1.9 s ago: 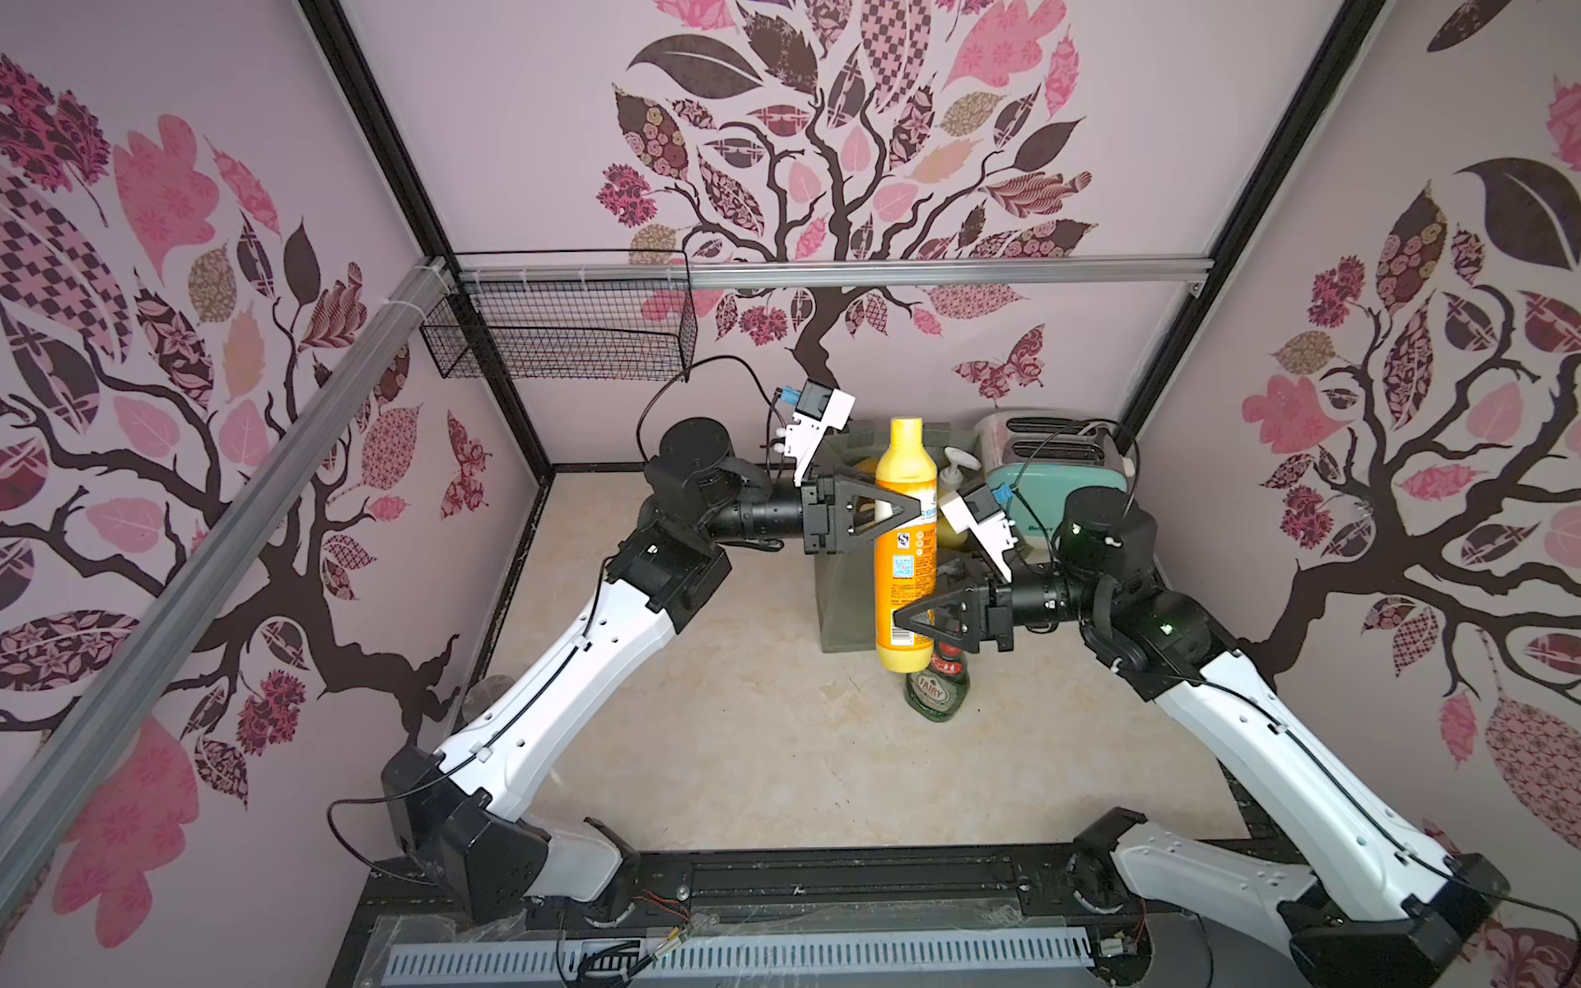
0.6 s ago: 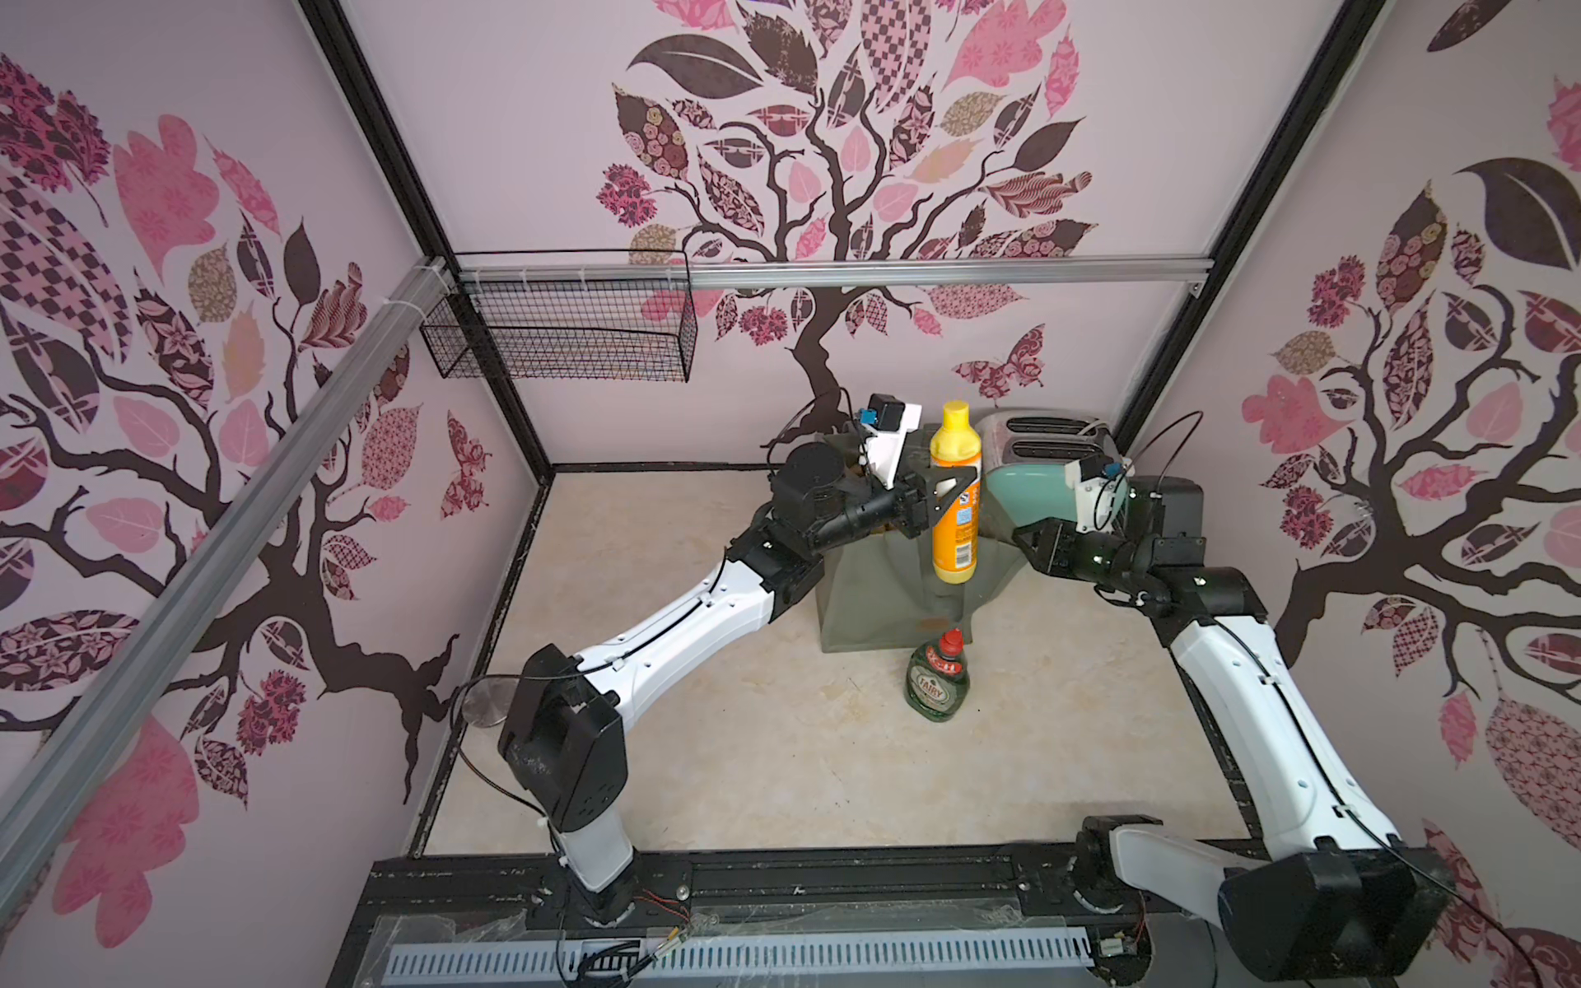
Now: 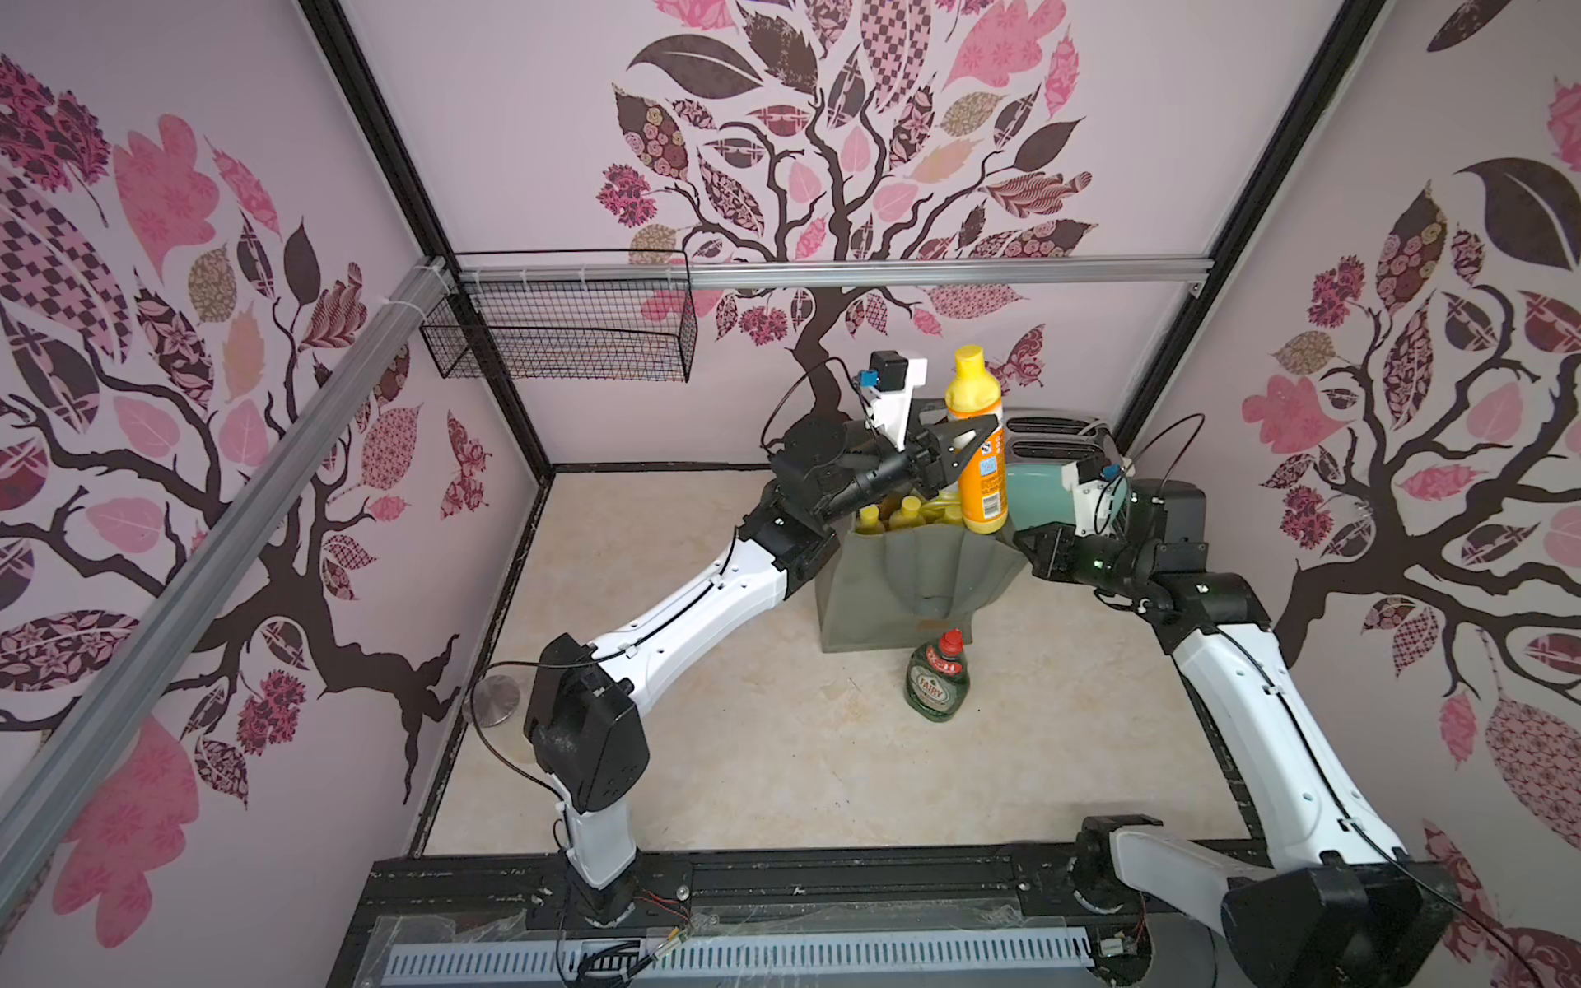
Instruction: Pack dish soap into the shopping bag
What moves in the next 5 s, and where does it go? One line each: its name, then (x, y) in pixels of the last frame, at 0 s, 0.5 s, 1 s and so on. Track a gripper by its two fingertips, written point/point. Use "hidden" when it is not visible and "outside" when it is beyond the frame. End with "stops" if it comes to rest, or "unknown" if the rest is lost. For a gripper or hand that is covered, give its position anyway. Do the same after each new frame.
orange bottle with yellow cap: (978, 445) (973, 467) (967, 490) (962, 519) (955, 539) (951, 545) (948, 549) (946, 551) (941, 556) (949, 573) (946, 573)
robot's left gripper: (967, 399)/(990, 415) (964, 425)/(986, 441) (968, 449)/(989, 465) (957, 501)/(976, 518) (955, 517)/(973, 535) (952, 522)/(970, 541) (951, 522)/(969, 541) (951, 523)/(969, 541) (940, 524)/(965, 548) (800, 474)/(851, 493) (849, 544)/(853, 545)
robot's right gripper: (1015, 532)/(1016, 532) (1011, 535)/(1012, 535) (1007, 536)/(1008, 536) (1005, 536)/(1006, 536) (995, 528)/(1010, 528) (966, 468)/(987, 462) (951, 489)/(971, 484) (945, 495)/(966, 490) (946, 498)/(963, 493) (959, 515)/(977, 510) (961, 522)/(979, 516)

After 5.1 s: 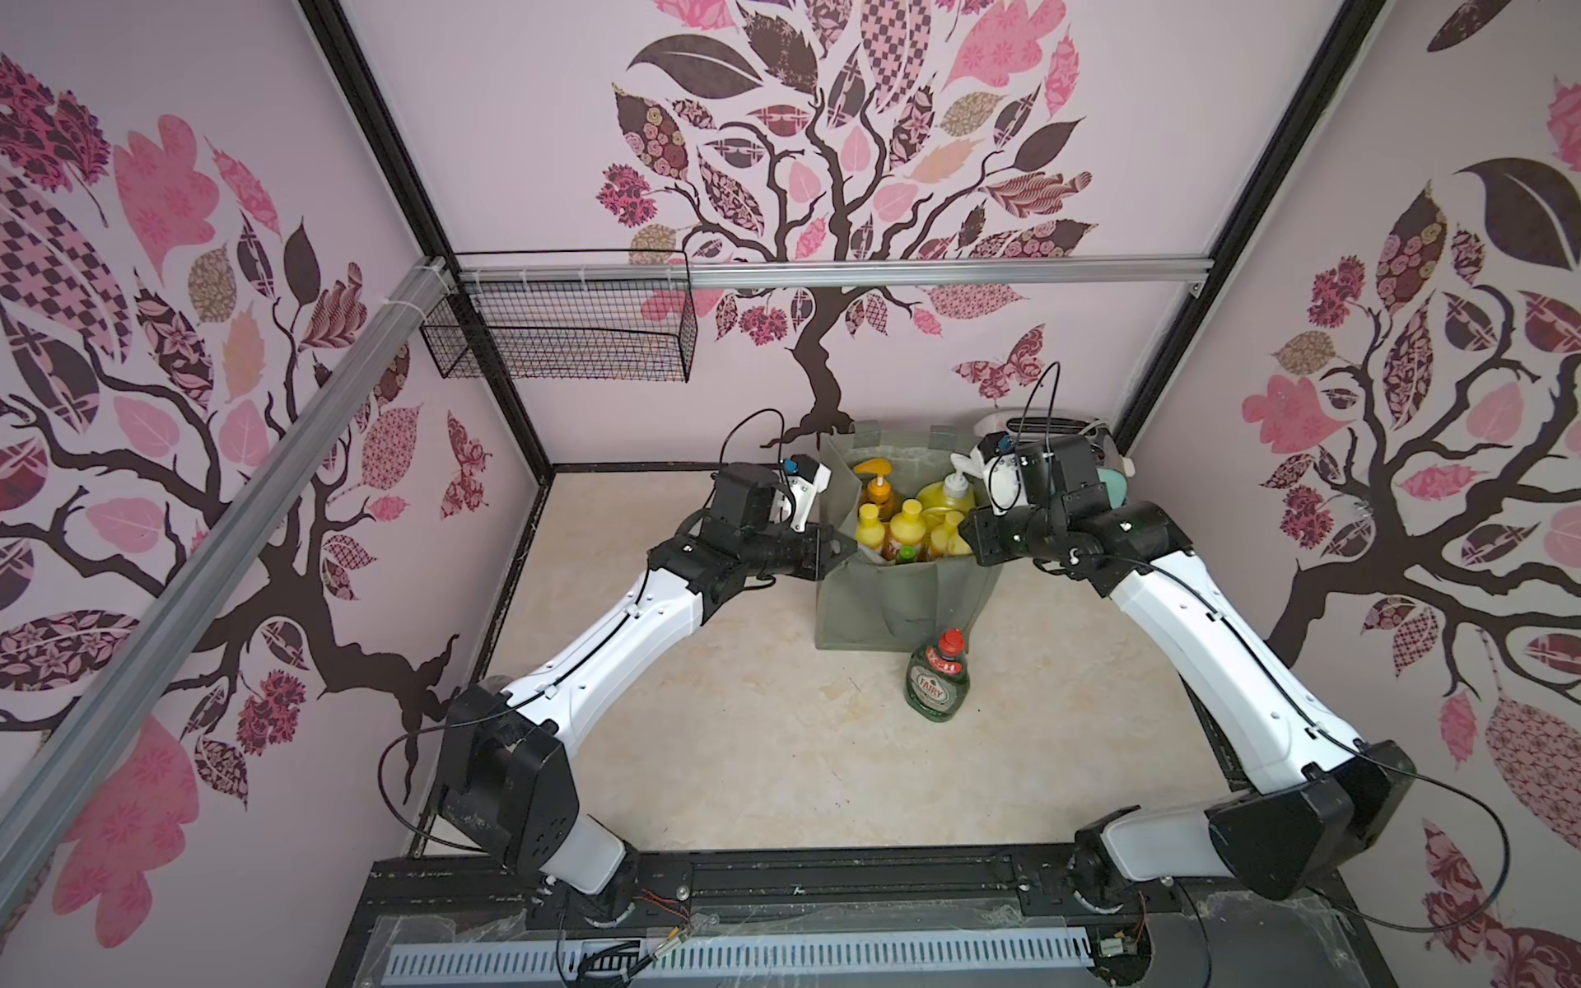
orange bottle with yellow cap: (946, 573) (943, 573) (939, 573) (944, 574) (950, 575) (951, 577) (951, 578) (951, 577) (950, 576) (945, 589) (939, 605)
robot's left gripper: (850, 545)/(852, 546) (850, 544)/(852, 545) (849, 544)/(851, 544) (829, 521)/(856, 525) (806, 502)/(859, 511) (809, 593)/(863, 609) (817, 532)/(874, 548) (827, 519)/(873, 527) (845, 527)/(847, 527) (825, 549)/(827, 549) (789, 524)/(831, 534)
robot's right gripper: (961, 522)/(979, 516) (950, 531)/(967, 525) (947, 536)/(964, 530) (945, 513)/(982, 502) (984, 501)/(1039, 490) (976, 575)/(1024, 567) (986, 533)/(1034, 525) (974, 504)/(1009, 499) (989, 504)/(990, 504) (989, 516)/(990, 516) (981, 568)/(1015, 554)

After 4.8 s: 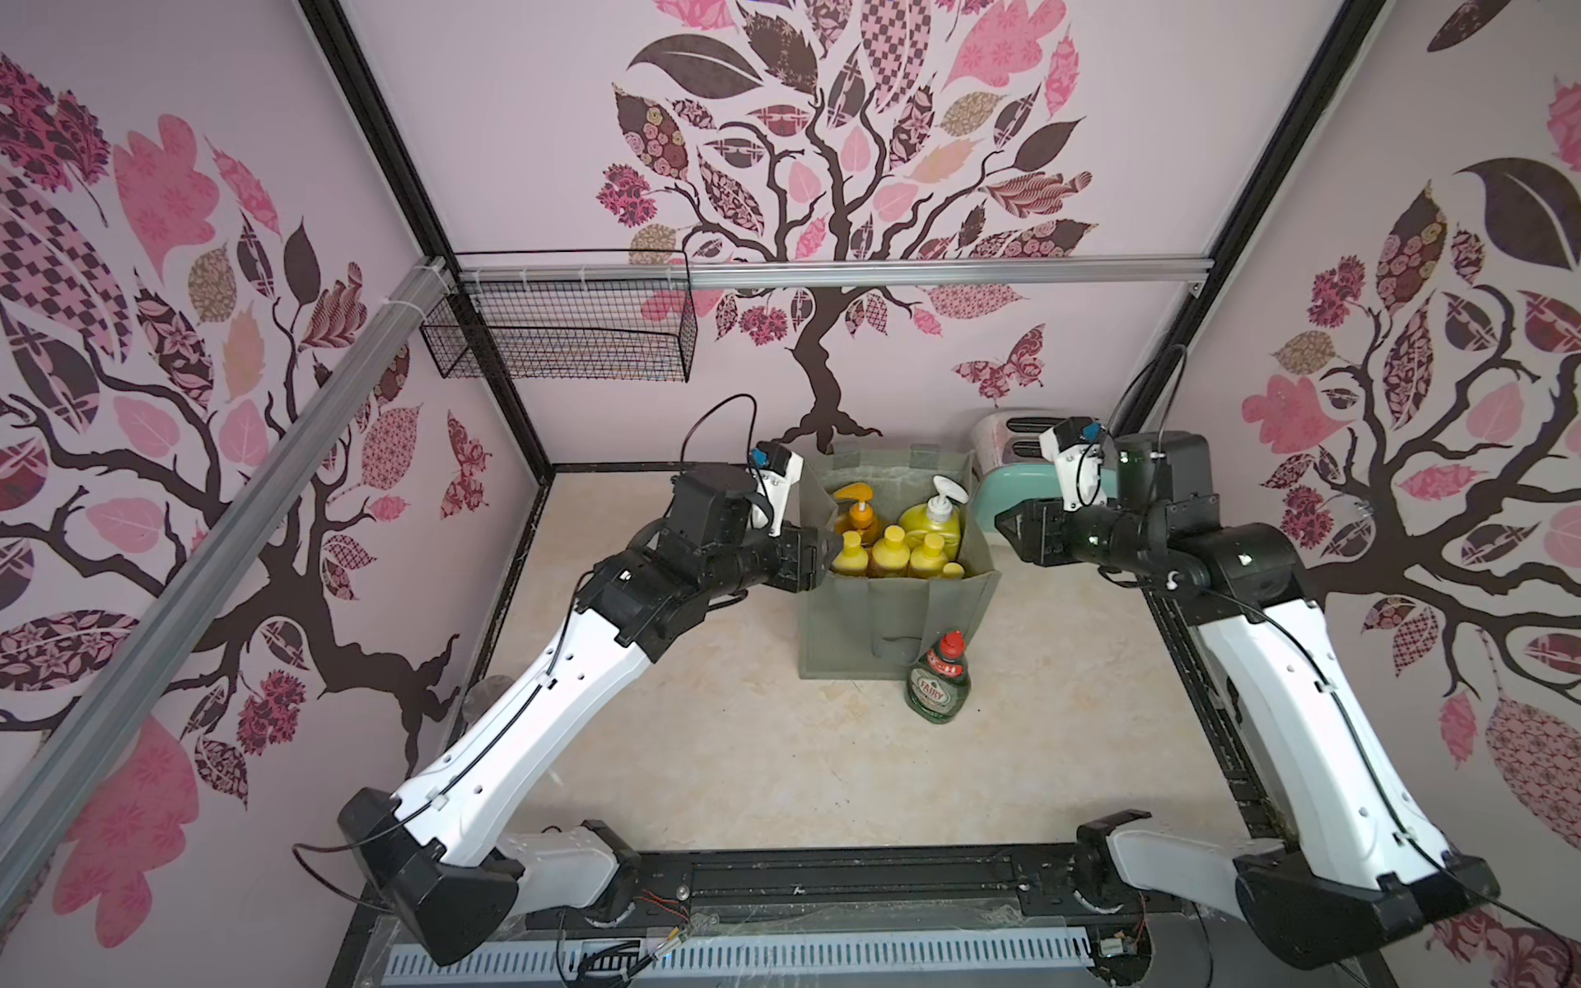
green Fairy dish soap bottle: (936, 677) (936, 677) (936, 677) (931, 679) (926, 683) (928, 673) (932, 646) (936, 619) (908, 627) (879, 636) (865, 619)
robot's left gripper: (803, 534)/(843, 543) (762, 553)/(805, 564) (751, 591)/(791, 603) (751, 603)/(790, 615) (756, 611)/(795, 624) (758, 614)/(796, 628) (755, 609)/(794, 624) (792, 552)/(841, 589) (844, 607)/(880, 664) (882, 655)/(886, 667) (855, 642)/(865, 657)
robot's right gripper: (992, 519)/(1022, 513) (973, 648)/(1007, 633) (938, 657)/(971, 644) (932, 645)/(953, 636) (918, 644)/(950, 628) (916, 647)/(934, 638) (940, 640)/(956, 629) (960, 552)/(973, 536) (899, 554)/(908, 541) (887, 552)/(891, 538) (891, 536)/(908, 507)

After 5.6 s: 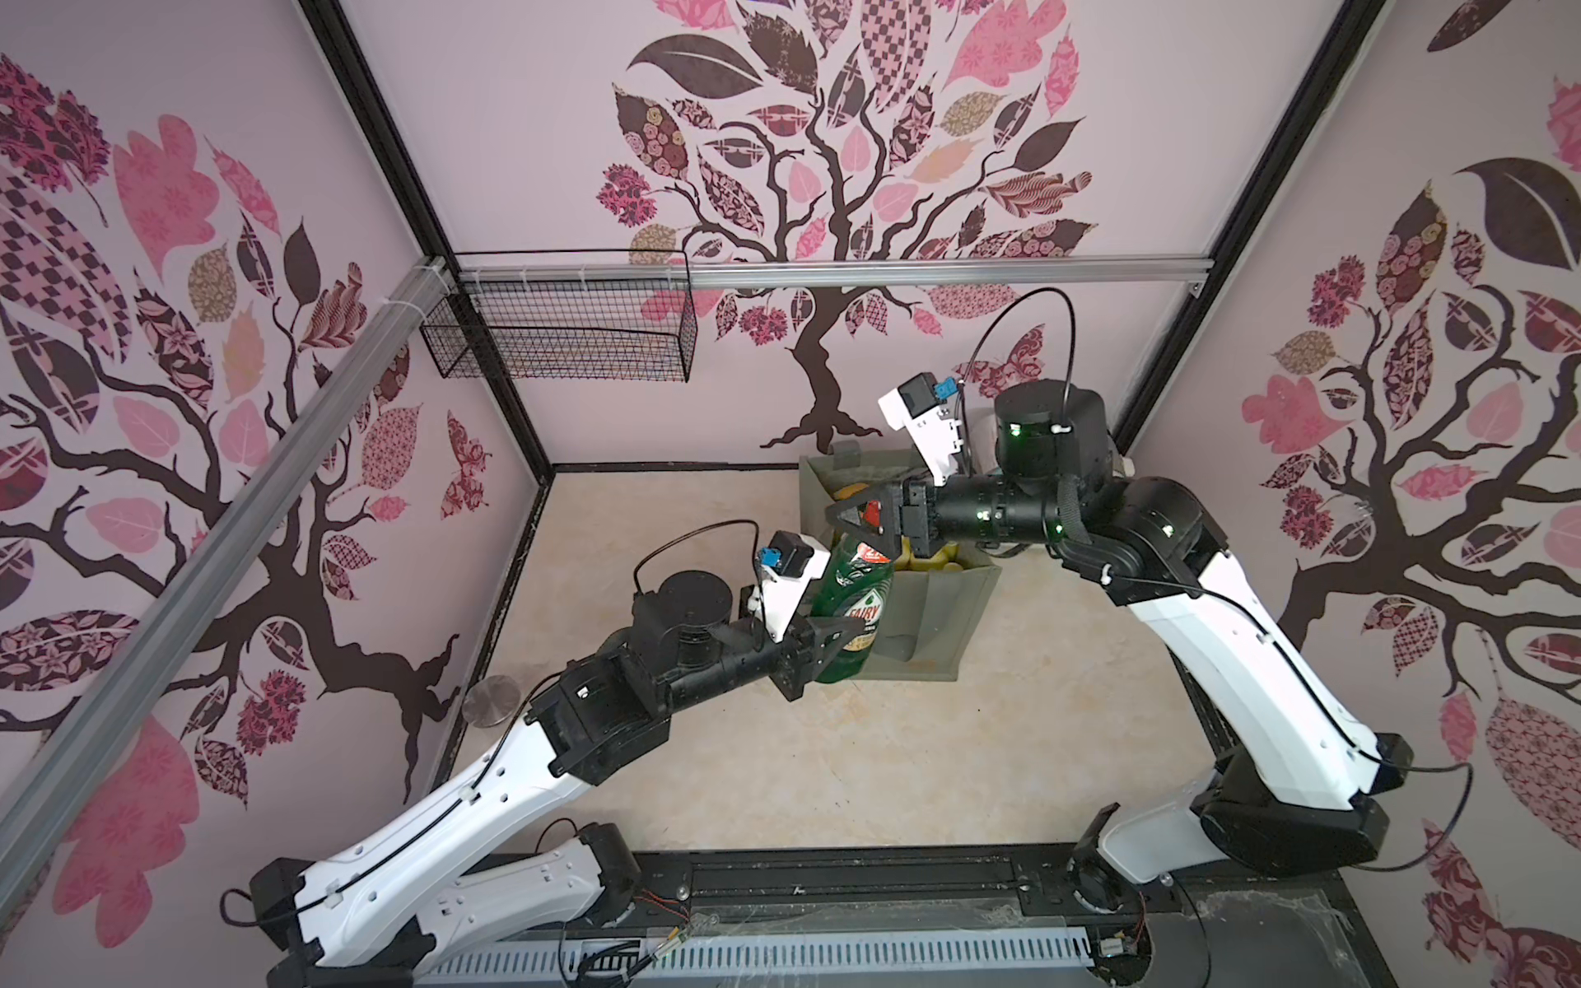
green Fairy dish soap bottle: (847, 598) (843, 591) (838, 584) (858, 549) (897, 474) (891, 449) (857, 473) (830, 481) (821, 489) (818, 513) (823, 540)
robot's left gripper: (845, 605)/(862, 622) (837, 590)/(856, 606) (834, 588)/(853, 604) (801, 544)/(857, 582) (777, 514)/(833, 527) (813, 544)/(814, 544) stops
robot's right gripper: (825, 514)/(849, 495) (853, 504)/(879, 485) (840, 500)/(856, 489) (855, 496)/(869, 486) (922, 373)/(933, 362) (896, 379)/(905, 363) (864, 421)/(868, 401) (830, 428)/(832, 405) (812, 443)/(812, 422) (816, 468)/(815, 446) (816, 499)/(815, 479)

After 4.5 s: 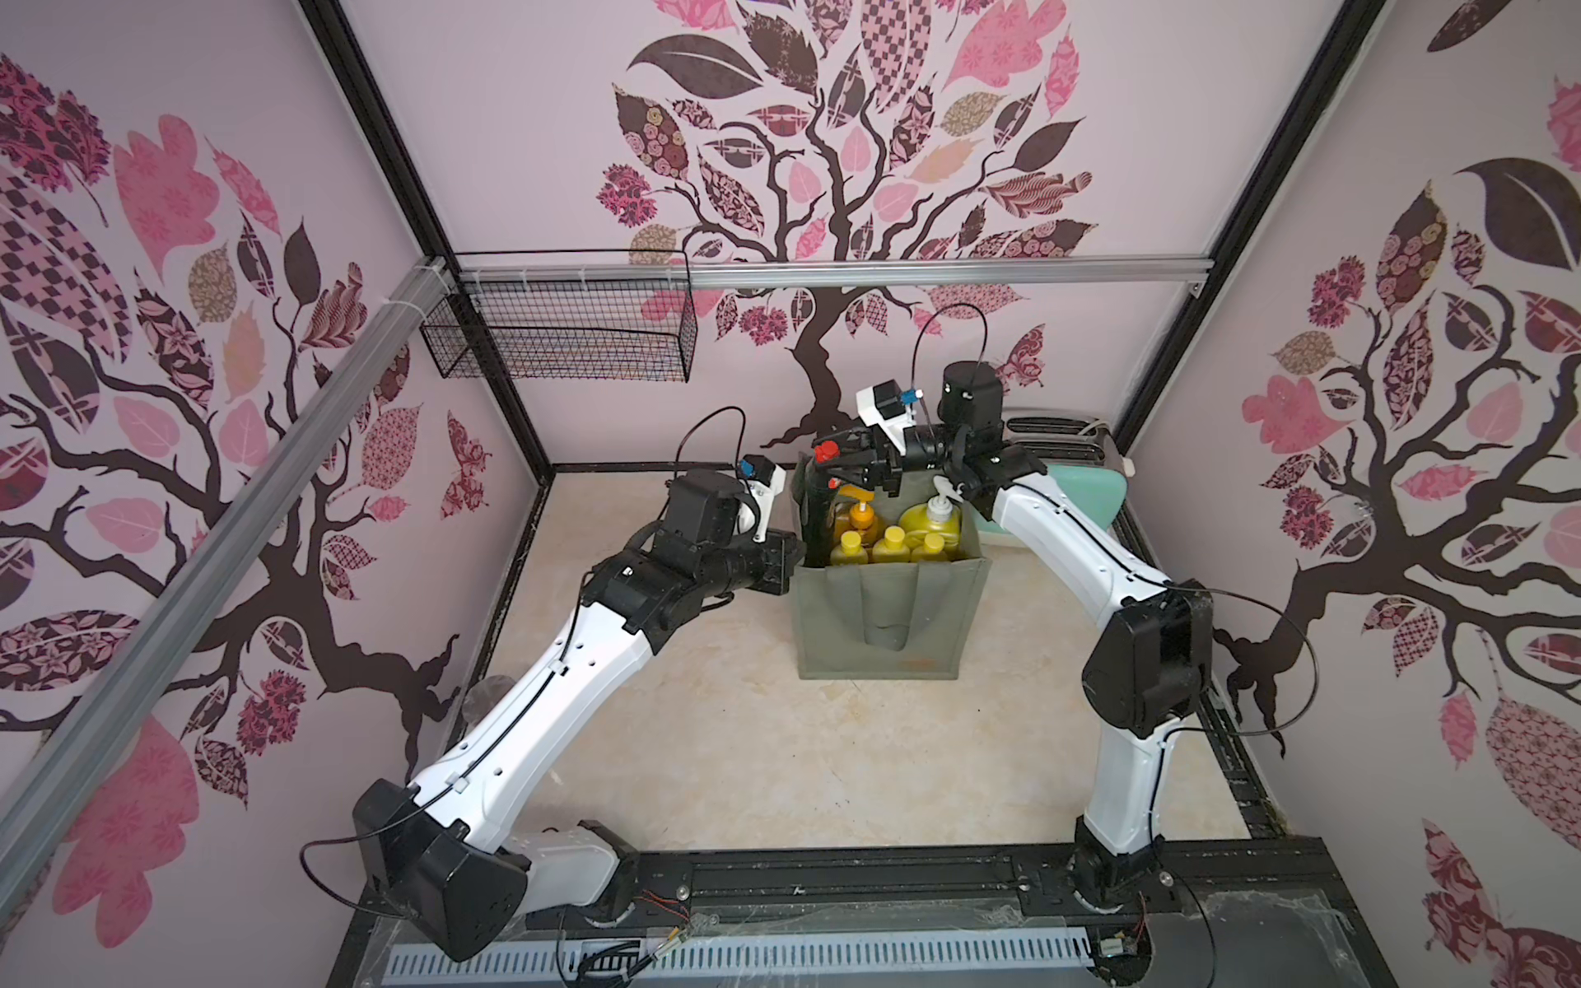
green Fairy dish soap bottle: (818, 511) (823, 539) (823, 561) (823, 580) stops
robot's left gripper: (802, 548)/(803, 548) (801, 547)/(802, 547) (802, 547)/(803, 547) (793, 541)/(805, 543) (772, 479)/(832, 489) (773, 577)/(832, 595) (761, 578)/(822, 593) (789, 549)/(838, 561) (745, 571)/(803, 579) (539, 620)/(617, 603) (559, 653)/(622, 635)
robot's right gripper: (815, 466)/(815, 444) (815, 499)/(815, 480) (811, 515)/(815, 456) (832, 435)/(861, 387) (971, 443)/(1015, 441) (956, 574)/(1017, 568) (955, 587)/(1015, 579) (943, 522)/(1004, 514) (935, 532)/(992, 524) (1050, 554)/(1124, 560) (1047, 615)/(1110, 627)

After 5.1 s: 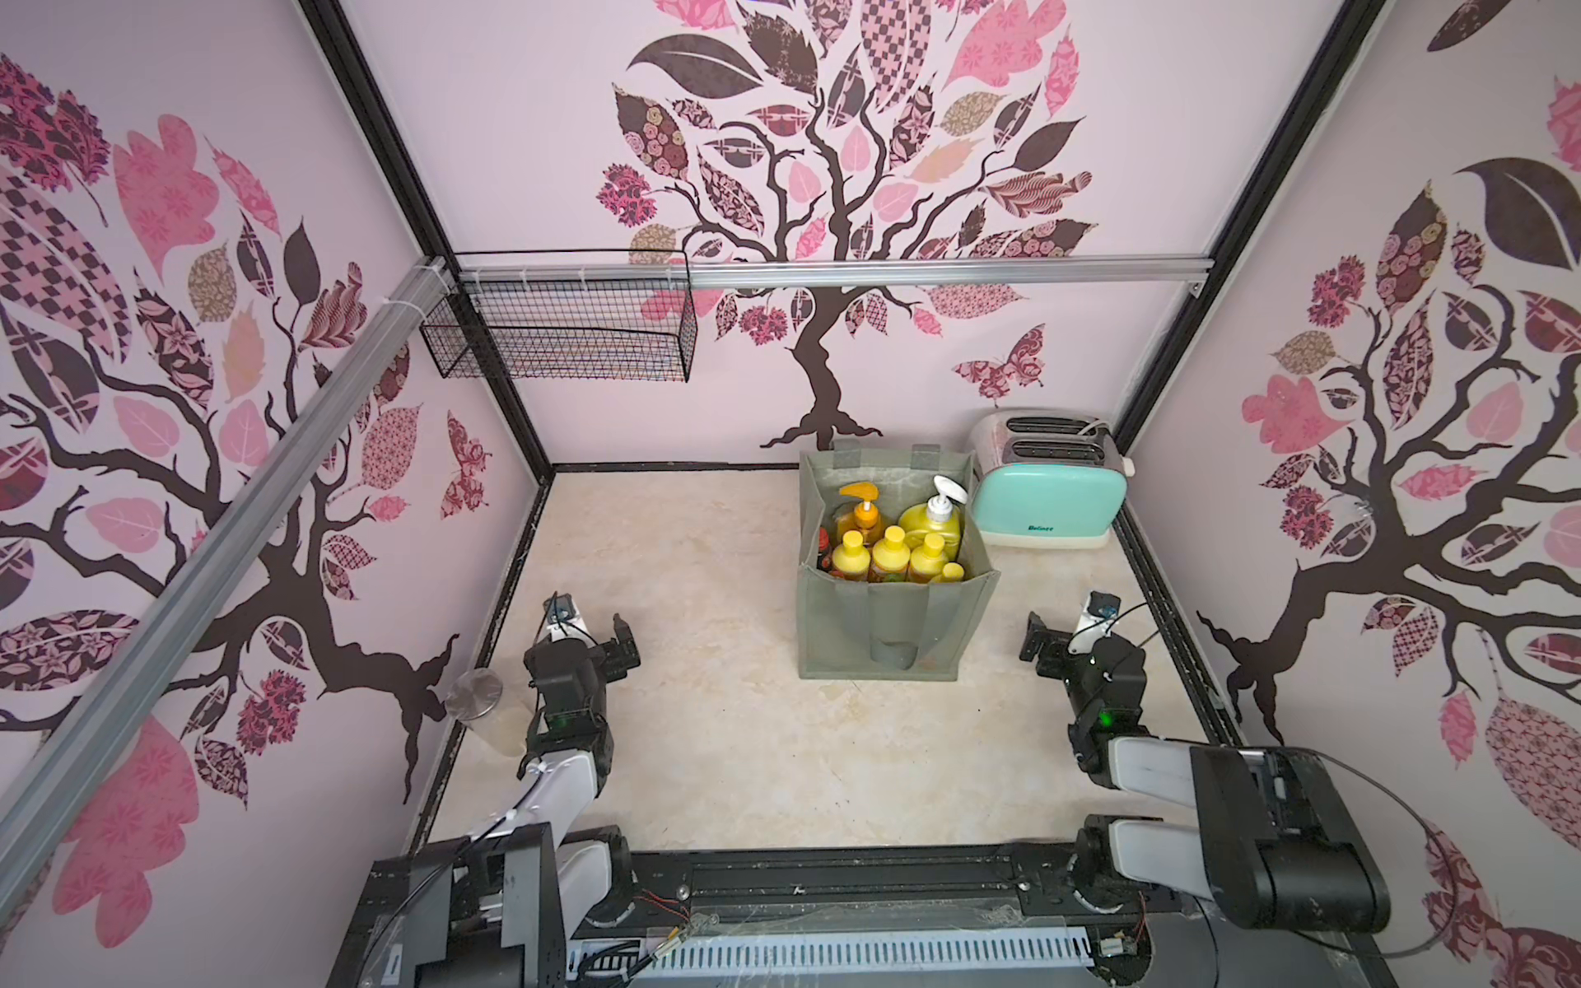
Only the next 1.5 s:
robot's left gripper: (557, 634)/(620, 617) (576, 613)/(635, 599) (615, 591)/(672, 589) (612, 591)/(670, 588)
robot's right gripper: (1035, 609)/(1096, 617) (1025, 583)/(1083, 589) (1015, 587)/(1072, 590) (1004, 583)/(1061, 583)

